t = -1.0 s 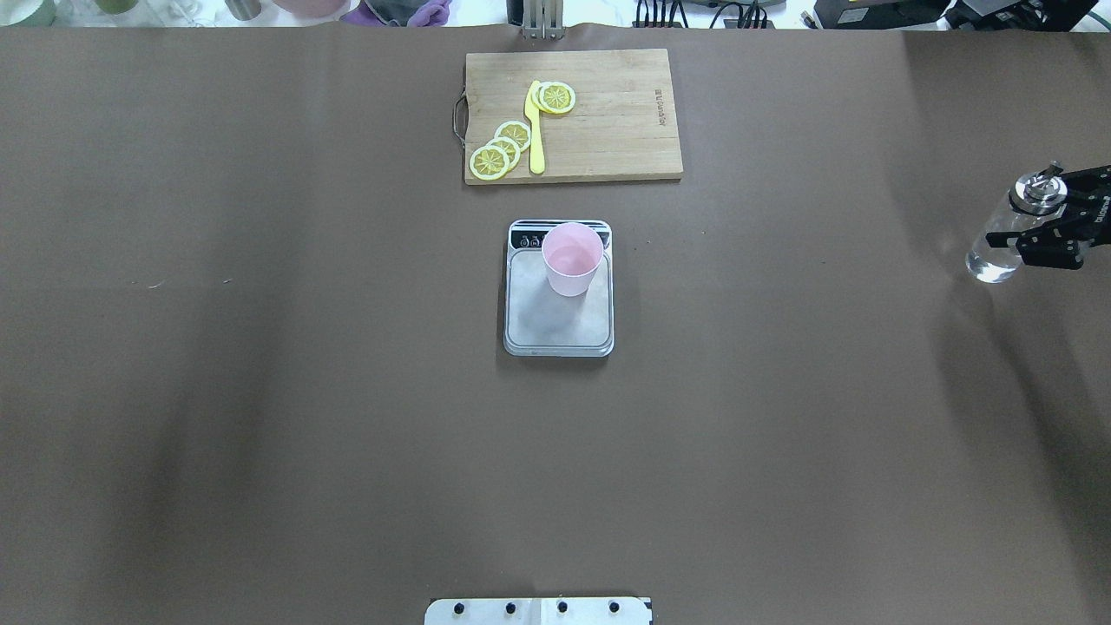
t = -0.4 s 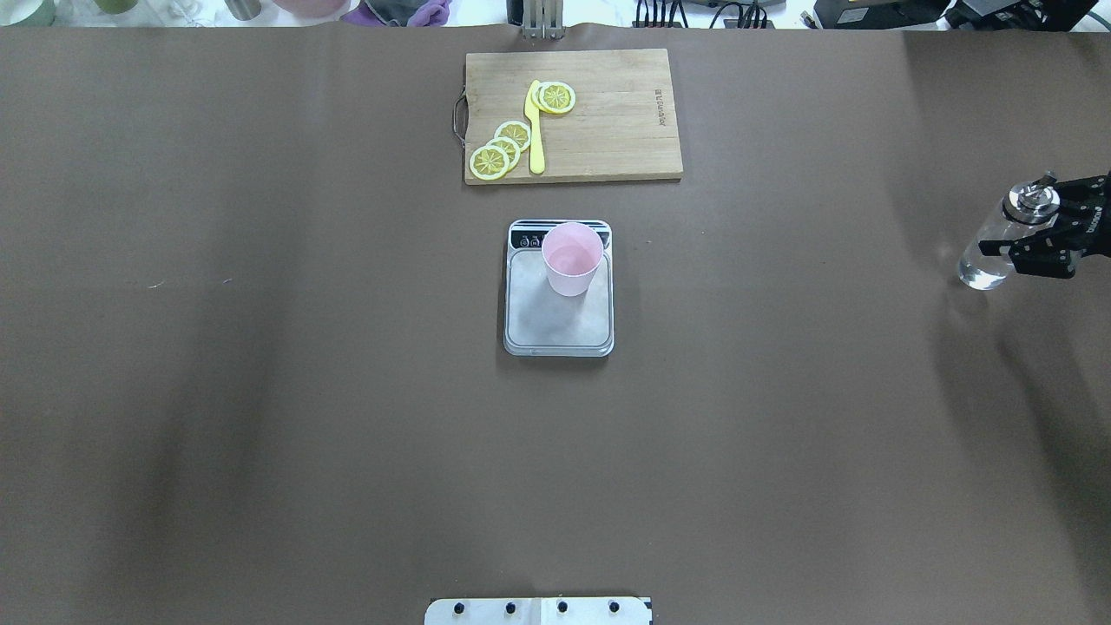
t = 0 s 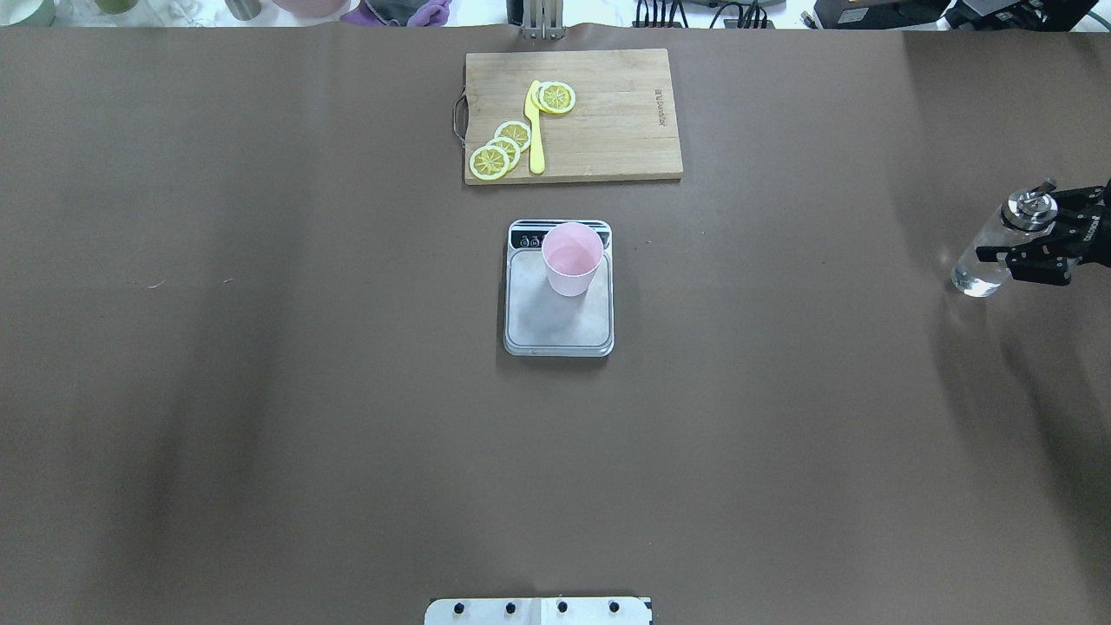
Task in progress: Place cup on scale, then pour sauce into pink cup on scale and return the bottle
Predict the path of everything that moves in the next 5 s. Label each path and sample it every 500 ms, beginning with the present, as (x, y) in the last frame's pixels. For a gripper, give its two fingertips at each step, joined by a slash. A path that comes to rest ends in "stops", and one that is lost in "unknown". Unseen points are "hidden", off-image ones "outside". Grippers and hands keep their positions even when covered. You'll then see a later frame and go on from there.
clear glass sauce bottle with metal spout: (1003, 241) (1005, 246) (1003, 246) (1001, 245) (998, 245) (1001, 248) (1002, 248) (1003, 249) (1006, 253) (1010, 256) (1014, 264)
robot's right gripper: (977, 253)/(996, 221) (978, 256)/(997, 225) (976, 256)/(995, 226) (973, 254)/(992, 224) (972, 255)/(991, 224) (974, 257)/(992, 227) (975, 258)/(994, 229) (977, 263)/(996, 232) (979, 267)/(1000, 234) (985, 277)/(1007, 239) (997, 292)/(1021, 250)

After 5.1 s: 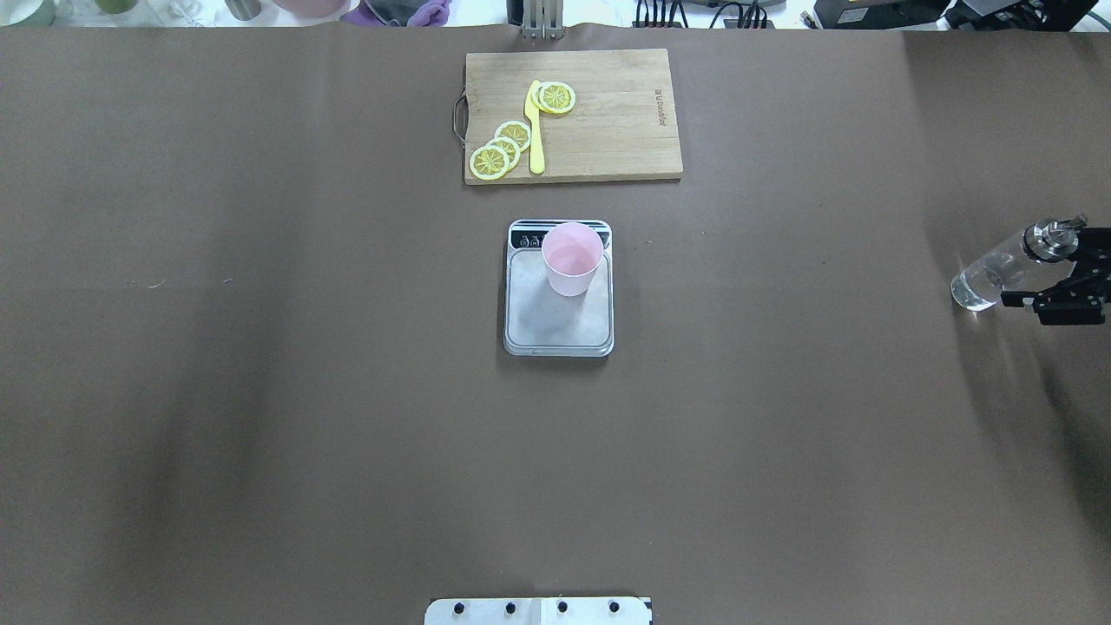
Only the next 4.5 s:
robot's right gripper: (1001, 297)/(1024, 254) (1035, 317)/(1056, 274) (1107, 310)/outside outside outside outside outside outside outside outside

